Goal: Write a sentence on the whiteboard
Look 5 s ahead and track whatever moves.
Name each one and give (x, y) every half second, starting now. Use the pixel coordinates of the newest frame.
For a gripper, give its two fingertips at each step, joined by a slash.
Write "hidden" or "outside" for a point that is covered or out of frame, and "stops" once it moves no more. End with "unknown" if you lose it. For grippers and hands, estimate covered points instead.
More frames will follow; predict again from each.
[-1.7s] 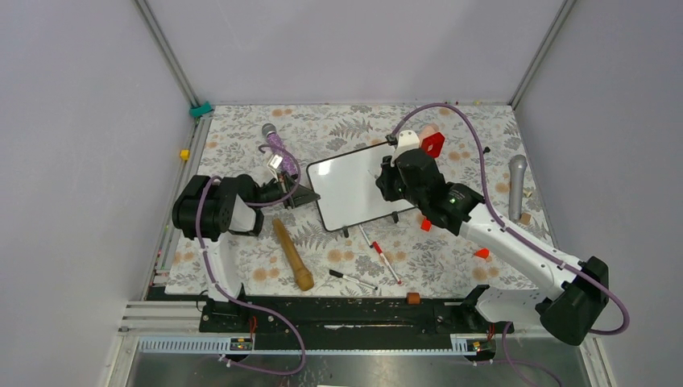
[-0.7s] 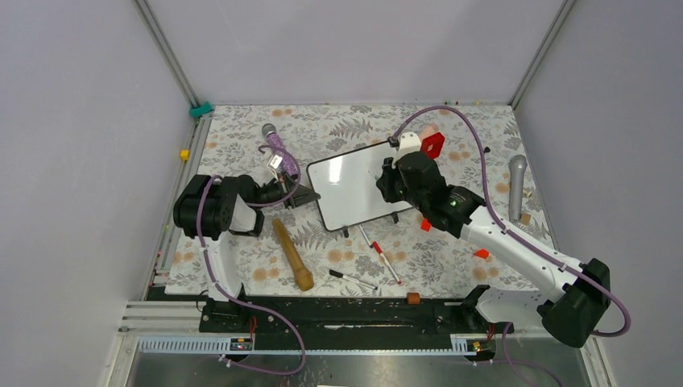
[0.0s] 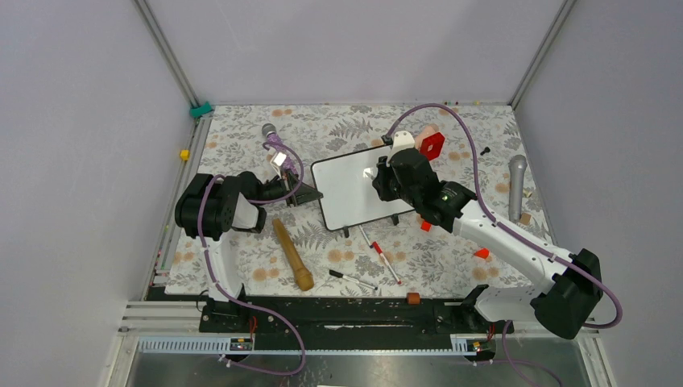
green-ink marker: (377, 179) (377, 179) (376, 179) (374, 179) (363, 175) (355, 176) (347, 175) hidden hidden hidden hidden
robot's right gripper: (375, 182)/(377, 182) (375, 182)/(377, 181) (375, 182)/(377, 182) (374, 182)/(375, 182) (360, 176)/(362, 176) (351, 179)/(353, 178) (344, 180)/(346, 179) (333, 178)/(334, 177) stops

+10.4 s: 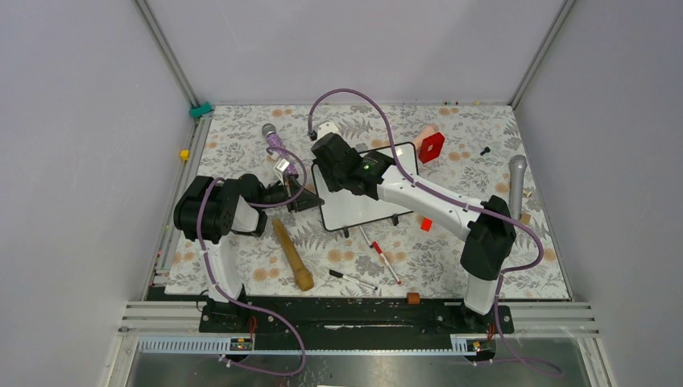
robot's right gripper: (331, 178)/(333, 177) (333, 177)/(335, 176) (333, 177)/(335, 177) (336, 184)/(338, 183) (342, 177)/(344, 176) (347, 176)/(349, 175) (351, 176)/(353, 176) (350, 177)/(352, 176) (347, 179)/(349, 178) (341, 174)/(343, 173) (340, 175)/(342, 174)

